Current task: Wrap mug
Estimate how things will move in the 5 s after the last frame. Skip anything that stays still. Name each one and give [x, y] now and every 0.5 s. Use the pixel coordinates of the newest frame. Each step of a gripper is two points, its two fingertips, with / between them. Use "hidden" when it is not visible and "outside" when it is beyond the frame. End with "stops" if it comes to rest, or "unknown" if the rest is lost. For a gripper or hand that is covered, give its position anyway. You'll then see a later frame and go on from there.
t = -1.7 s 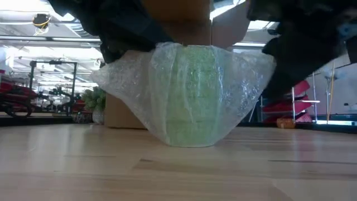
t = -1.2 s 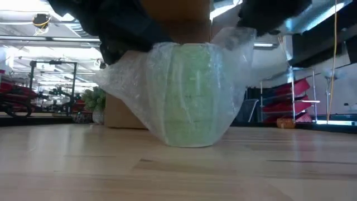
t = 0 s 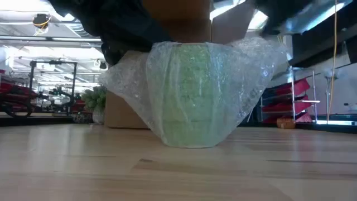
green mug: [191, 95] [191, 95] [191, 95] [191, 95] [193, 95] [197, 95] [197, 95] [198, 92] [193, 93] [190, 91] [195, 92]
clear bubble wrap sheet: [193, 86] [189, 86] [188, 86] [195, 85] [201, 84] [206, 85] [210, 83] [213, 83] [206, 83] [201, 80] [207, 81]
left gripper: [176, 47]/[170, 51] [176, 47]/[169, 51] [177, 44]/[171, 48] [181, 38]/[174, 42] [156, 52]/[149, 56] [111, 78]/[106, 82] [160, 44]/[152, 50] [171, 34]/[162, 40] [171, 21]/[160, 27] [150, 13]/[134, 18] [143, 14]/[126, 19]
right gripper: [262, 35]/[266, 37] [246, 59]/[246, 58] [201, 43]/[205, 46] [194, 50]/[199, 52] [192, 57]/[197, 58] [191, 60]/[196, 61] [192, 59]/[197, 60] [190, 54]/[195, 56] [195, 53]/[201, 54] [174, 49]/[180, 50] [182, 38]/[185, 37]

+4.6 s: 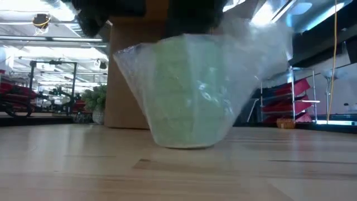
green mug: [189, 91] [196, 92] [203, 92] [206, 93] [206, 93] [209, 79] [230, 22] hidden hidden hidden hidden
clear bubble wrap sheet: [200, 80] [208, 81] [217, 82] [220, 82] [220, 83] [227, 74] [248, 20] hidden hidden hidden hidden
left gripper: [145, 11]/[128, 17] [142, 14]/[126, 19] [139, 17]/[124, 21] [138, 19]/[123, 23] [138, 19]/[123, 23] [134, 15]/[119, 20] [114, 1]/[97, 5] [99, 0]/[86, 0] [104, 0]/[92, 0] stops
right gripper: [168, 47]/[175, 49] [186, 36]/[187, 34] [203, 25]/[200, 19] [209, 27]/[204, 22] [210, 51]/[205, 44] [219, 87]/[212, 69] [237, 3]/[228, 0] outside outside [187, 36]/[181, 39] [184, 42]/[178, 43]

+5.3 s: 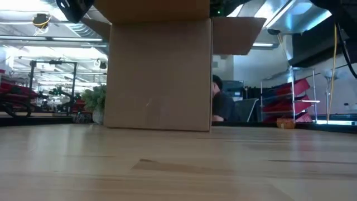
left gripper: [106, 0]/[94, 1] [106, 0]/[94, 1] outside [66, 9]/[69, 18] [83, 43]/[69, 51] [88, 33]/[79, 51] [101, 41]/[88, 56] [81, 28]/[76, 48] [84, 35]/[75, 50] [89, 41]/[77, 53] [90, 42]/[77, 55]
right gripper: [181, 47]/[174, 47] [194, 23]/[184, 25] outside [259, 8]/[264, 16] [268, 40]/[276, 49] [279, 51]/[284, 60] [290, 41]/[288, 62] stops

